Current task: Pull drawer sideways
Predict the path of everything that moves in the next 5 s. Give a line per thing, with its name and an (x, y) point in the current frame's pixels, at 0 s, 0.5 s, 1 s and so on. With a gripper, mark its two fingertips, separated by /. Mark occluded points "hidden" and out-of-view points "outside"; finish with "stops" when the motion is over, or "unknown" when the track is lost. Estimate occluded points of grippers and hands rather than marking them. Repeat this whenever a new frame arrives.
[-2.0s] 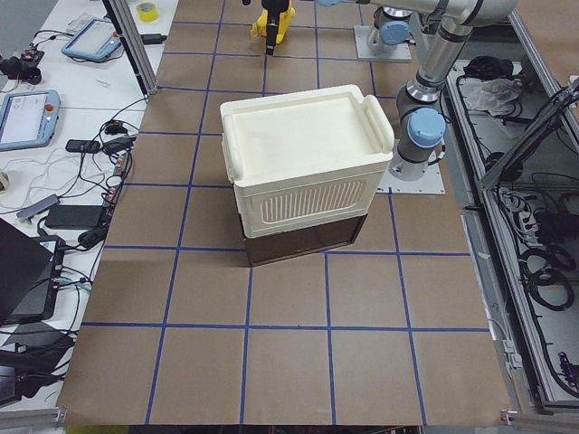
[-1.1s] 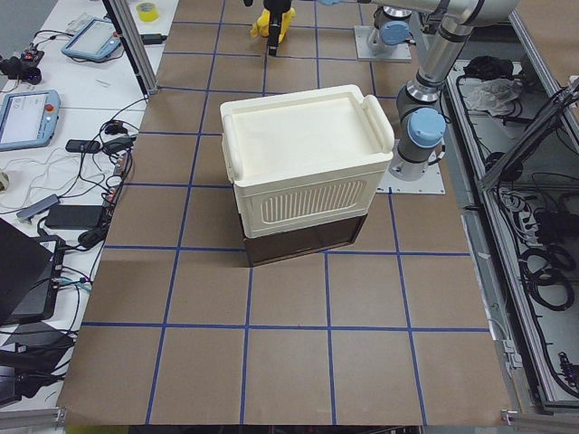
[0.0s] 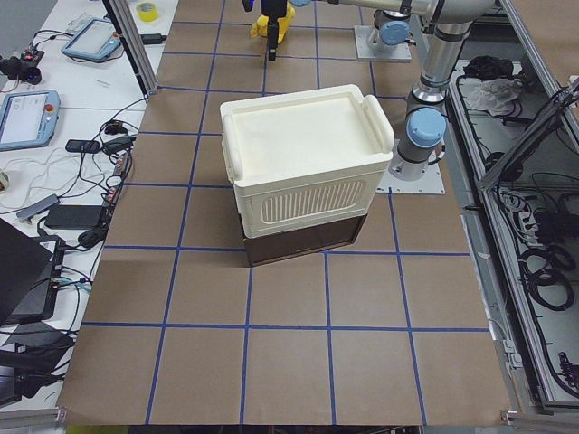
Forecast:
black robot gripper: (271, 61)/(271, 56) (271, 93)/(271, 89) (271, 119)/(271, 115) (271, 132)/(271, 128) (271, 145)/(271, 141) (270, 149)/(270, 145) stops

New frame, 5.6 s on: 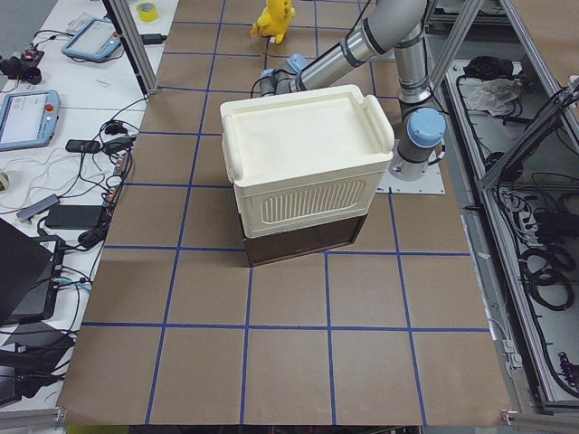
black robot gripper: (269, 154)/(269, 149) (268, 152)/(268, 147) (267, 149)/(267, 145) (267, 146)/(267, 141) (269, 141)/(269, 136) (270, 136)/(270, 131) (270, 132)/(270, 128) (269, 131)/(269, 127) (269, 130)/(269, 125) (268, 123)/(268, 118) (265, 105)/(265, 100)

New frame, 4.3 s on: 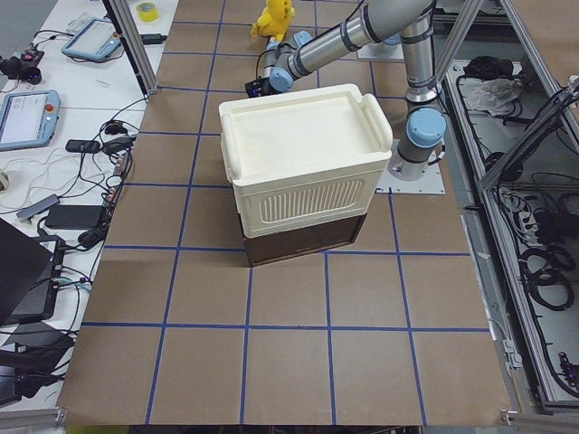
black robot gripper: (269, 129)/(269, 125) (266, 111)/(266, 107) (264, 94)/(264, 88) (262, 78)/(262, 72) (267, 70)/(267, 65) (271, 62)/(271, 57) stops

